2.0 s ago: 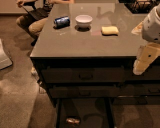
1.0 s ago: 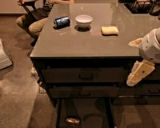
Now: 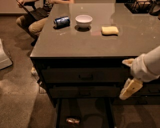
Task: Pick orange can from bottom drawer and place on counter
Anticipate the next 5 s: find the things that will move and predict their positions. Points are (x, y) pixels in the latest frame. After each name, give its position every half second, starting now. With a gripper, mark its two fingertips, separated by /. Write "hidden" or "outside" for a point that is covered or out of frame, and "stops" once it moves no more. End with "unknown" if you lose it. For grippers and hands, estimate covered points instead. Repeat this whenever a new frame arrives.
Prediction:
robot gripper: (123, 62)/(122, 98) (115, 77)/(114, 110) (111, 81)/(110, 114) (108, 85)/(106, 116) (102, 95)/(100, 122) (100, 98)/(98, 125) (97, 101)/(94, 126) (94, 103)/(90, 127) (91, 106)/(86, 127) (89, 108)/(84, 127) (87, 107)/(82, 127)

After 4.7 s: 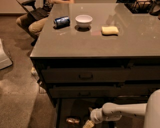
orange can: (73, 121) (73, 121) (73, 121) (73, 121) (73, 121) (73, 121) (73, 121) (73, 121) (78, 117) (80, 115) (83, 113)
robot gripper: (89, 108)/(84, 127) (85, 107)/(81, 127) (82, 107)/(78, 127) (79, 108)/(75, 127) (76, 109)/(73, 127) (74, 111)/(71, 127) (73, 114)/(70, 126) (72, 116)/(70, 125) (77, 111)/(76, 121) (79, 110)/(79, 120) (82, 107)/(82, 118)

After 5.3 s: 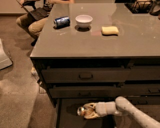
orange can: (86, 112) (90, 107) (95, 102) (100, 98) (112, 93) (127, 81) (133, 75) (136, 62) (140, 48) (136, 38) (130, 32)
robot gripper: (84, 106)/(84, 117) (88, 101)/(89, 113) (93, 96)/(94, 108) (97, 91)/(99, 104) (108, 87)/(110, 100) (123, 73)/(124, 88) (130, 67)/(130, 82) (133, 54)/(133, 69) (136, 41)/(137, 56) (132, 31)/(134, 46) (126, 24)/(128, 39)

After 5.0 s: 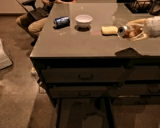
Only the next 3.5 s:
orange can: (130, 32) (122, 31) (115, 32) (113, 33) (110, 34) (109, 35) (106, 40) (104, 36)
robot gripper: (126, 24)/(128, 39) (118, 25)/(121, 38) (112, 25)/(115, 39) (109, 26)/(112, 40) (106, 28)/(109, 41) (105, 29)/(107, 42) (104, 27)/(108, 45) (106, 21)/(113, 49)

